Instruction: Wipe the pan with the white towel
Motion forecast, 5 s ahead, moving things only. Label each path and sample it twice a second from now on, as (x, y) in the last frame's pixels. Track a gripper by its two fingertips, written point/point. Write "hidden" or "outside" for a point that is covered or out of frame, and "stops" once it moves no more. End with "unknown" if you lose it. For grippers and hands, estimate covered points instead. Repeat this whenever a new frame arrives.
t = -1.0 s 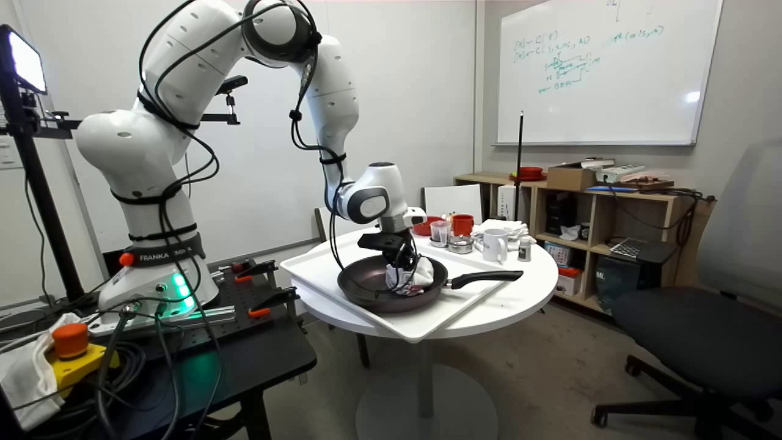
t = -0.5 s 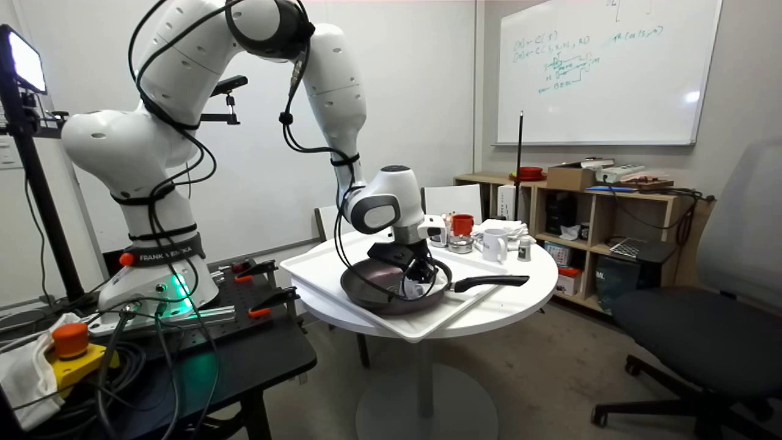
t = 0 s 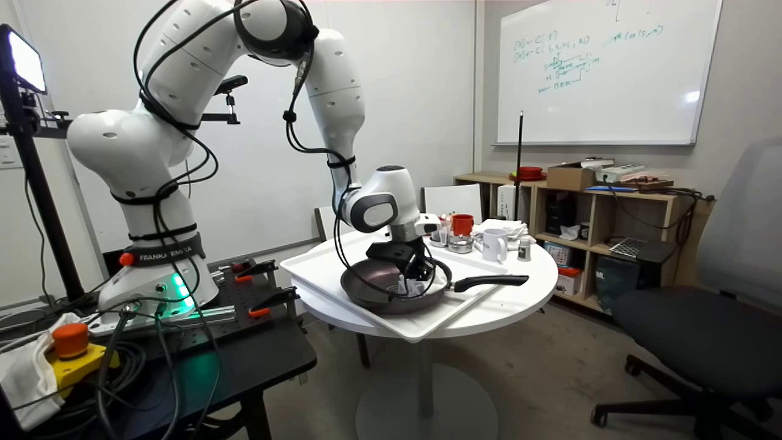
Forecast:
white towel with red pattern: (417, 281) (410, 279) (395, 274) (377, 276) (373, 281) (389, 285) (406, 287) (421, 283) (427, 275) (411, 248) (372, 243)
gripper: (423, 292)/(420, 292) (411, 283)/(408, 283) (396, 278)/(393, 278) (377, 278)/(373, 279) (373, 286)/(369, 286) (382, 299)/(379, 299) (412, 301)/(409, 301) (427, 297)/(423, 298) (429, 272)/(425, 273) (417, 239)/(414, 240) (365, 236)/(361, 237)

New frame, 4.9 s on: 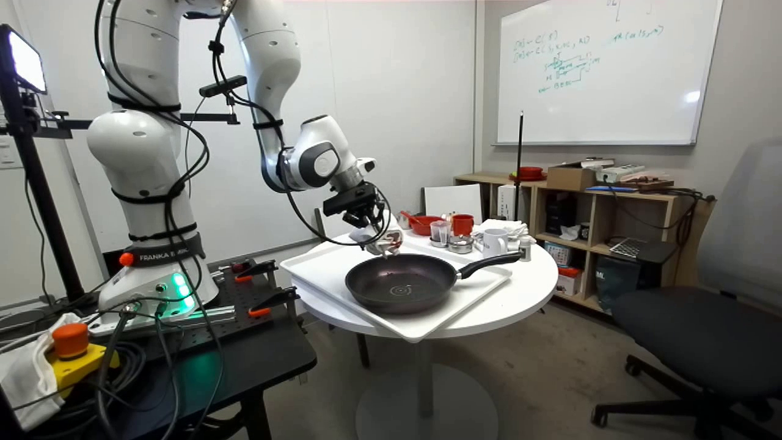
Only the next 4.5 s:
white towel with red pattern: (376, 242) (359, 247) (344, 253) (336, 250) (337, 254) (340, 261) (342, 266) stops
gripper: (379, 234)/(376, 235) (354, 239)/(350, 241) (346, 250)/(343, 251) (332, 246)/(328, 247) (340, 239)/(337, 240) (346, 253)/(342, 253) (347, 267)/(343, 267) (350, 270)/(343, 270) (355, 266)/(333, 266) (354, 247)/(329, 249)

